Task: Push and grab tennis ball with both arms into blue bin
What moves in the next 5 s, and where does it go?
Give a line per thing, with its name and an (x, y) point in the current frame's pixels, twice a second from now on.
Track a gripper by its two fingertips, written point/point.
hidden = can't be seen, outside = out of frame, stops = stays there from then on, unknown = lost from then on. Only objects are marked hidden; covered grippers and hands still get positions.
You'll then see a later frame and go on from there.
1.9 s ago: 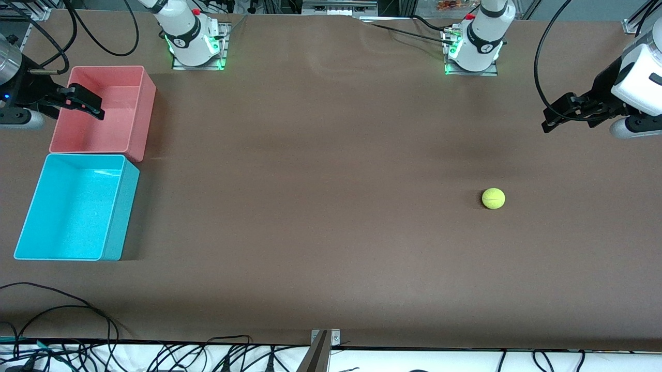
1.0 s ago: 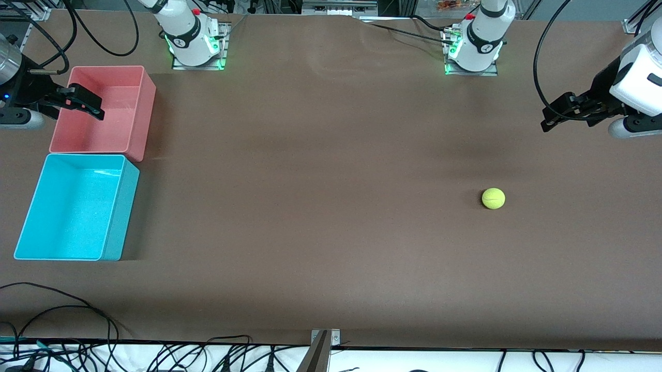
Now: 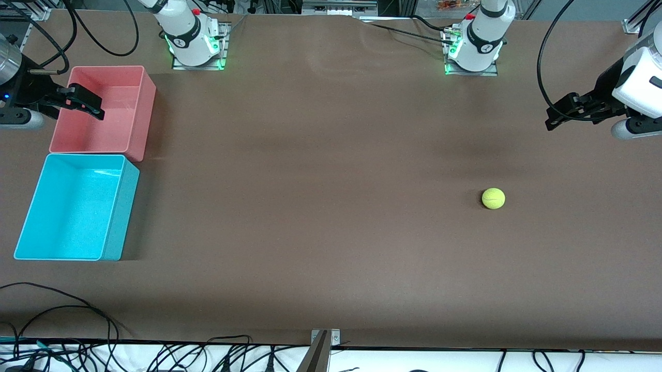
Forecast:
robot's left gripper: (550, 125)/(591, 119) (550, 125)/(591, 119) (550, 125)/(591, 119) (550, 125)/(591, 119) (550, 125)/(591, 119) (550, 125)/(591, 119) (550, 125)/(591, 119) (548, 125)/(590, 120) (548, 134)/(588, 128) (546, 135)/(585, 129) (535, 144)/(572, 138)
robot's right gripper: (59, 116)/(101, 116) (55, 116)/(97, 117) (50, 122)/(93, 122) (46, 123)/(89, 124) (34, 120)/(76, 122) (35, 120)/(78, 123) (39, 124)/(80, 127) (37, 124)/(79, 127) (39, 127)/(80, 129) (39, 130)/(80, 133) (35, 130)/(76, 133)

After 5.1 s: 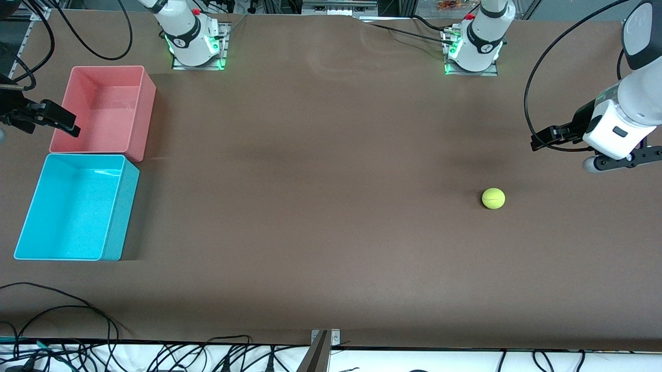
robot's left gripper: (534, 146)/(571, 139) (524, 162)/(559, 156) (508, 175)/(539, 170) (497, 187)/(526, 182) (490, 193)/(518, 188) (485, 202)/(511, 197) (485, 203)/(511, 201) (484, 203)/(510, 200) (490, 203)/(511, 201) (510, 193)/(517, 193) (522, 191)/(522, 191)

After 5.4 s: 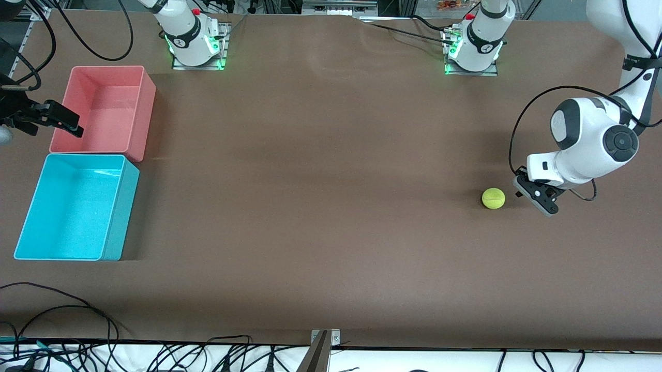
yellow tennis ball: (493, 198) (493, 198) (493, 198) (493, 198) (490, 198) (464, 199) (406, 197) (345, 188) (296, 174) (263, 158) (239, 142)
robot's left gripper: (519, 193)/(520, 194) (524, 200)/(524, 200) (519, 203)/(519, 204) (514, 203)/(514, 203) (507, 199)/(507, 200) (479, 199)/(479, 199) (445, 195)/(445, 195) (450, 197)/(450, 197) (471, 201)/(475, 209) (490, 188)/(509, 212) (506, 185)/(529, 209)
robot's right gripper: (38, 132)/(79, 133) (38, 132)/(80, 134) (38, 133)/(80, 133) (38, 133)/(80, 133) (38, 133)/(80, 133) (38, 132)/(80, 133) (38, 132)/(80, 133) (42, 133)/(84, 133) (62, 139)/(102, 139) (99, 155)/(136, 152) (121, 155)/(157, 149)

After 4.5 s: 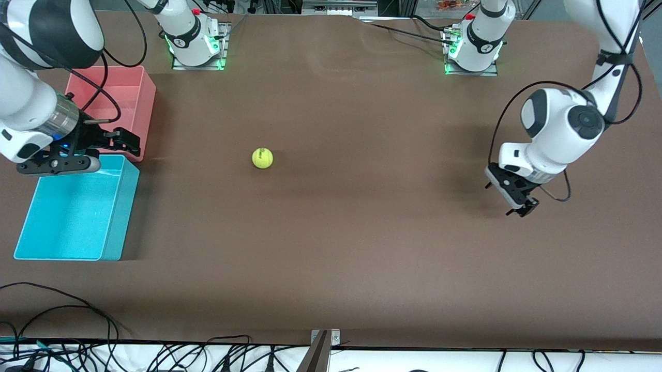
yellow tennis ball: (263, 158) (239, 142) (230, 131) (224, 122) stops
robot's left gripper: (490, 188)/(509, 212) (506, 185)/(529, 209) (520, 176)/(547, 200) (530, 161)/(561, 181) (546, 136)/(582, 150) (550, 121)/(588, 127) (553, 108)/(594, 108) (565, 94)/(607, 92) (570, 98)/(612, 95) stops
robot's right gripper: (99, 155)/(136, 152) (122, 155)/(157, 149) (138, 154)/(172, 146) (138, 154)/(172, 146) (139, 154)/(173, 146) (145, 158)/(179, 149) (189, 147)/(220, 135) (195, 144)/(223, 132) (204, 142)/(228, 126) (219, 141)/(238, 122) (217, 138)/(235, 119)

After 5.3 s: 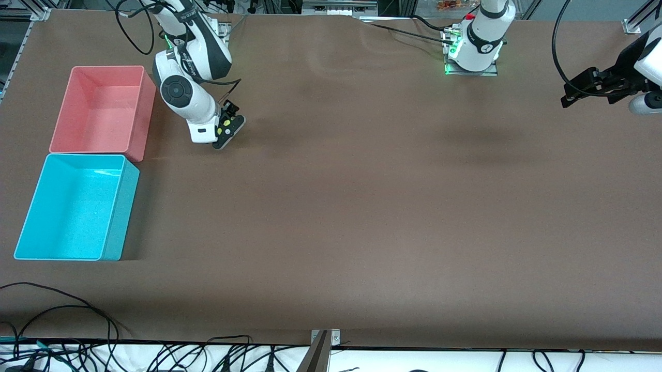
yellow tennis ball: (225, 127) (225, 127) (225, 128) (218, 135) (170, 143) (105, 152) (63, 163) (69, 175) (70, 176) stops
robot's left gripper: (565, 102)/(607, 99) (553, 101)/(595, 99) (552, 101)/(594, 99) (552, 101)/(595, 99) (551, 100)/(594, 99) (547, 100)/(590, 98) (541, 100)/(584, 97) (541, 100)/(584, 97) (542, 100)/(585, 97) (552, 102)/(594, 97) (552, 102)/(594, 98)
robot's right gripper: (216, 137)/(233, 118) (213, 137)/(229, 118) (216, 134)/(229, 120) (212, 141)/(226, 128) (163, 150)/(181, 137) (93, 158)/(112, 144) (44, 172)/(66, 159) (61, 185)/(80, 173) stops

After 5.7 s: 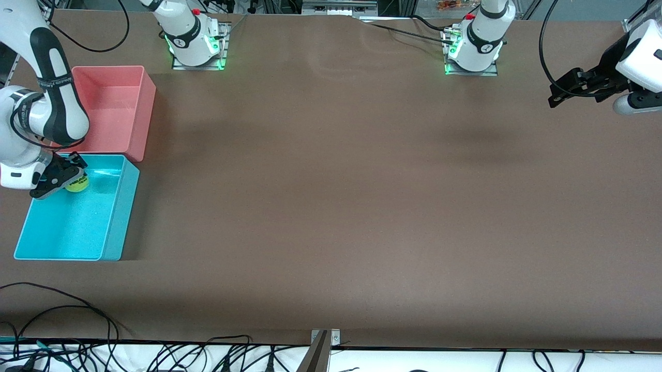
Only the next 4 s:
yellow tennis ball: (76, 181) (76, 186) (76, 191) (76, 192) (76, 192) (83, 196) (85, 198) (91, 205) (93, 206)
robot's right gripper: (64, 187)/(83, 175) (63, 198)/(82, 186) (63, 198)/(82, 186) (63, 198)/(82, 186) (65, 198)/(85, 186) (72, 202)/(92, 190) (71, 202)/(92, 190) (67, 203)/(94, 187) (66, 203)/(94, 186)

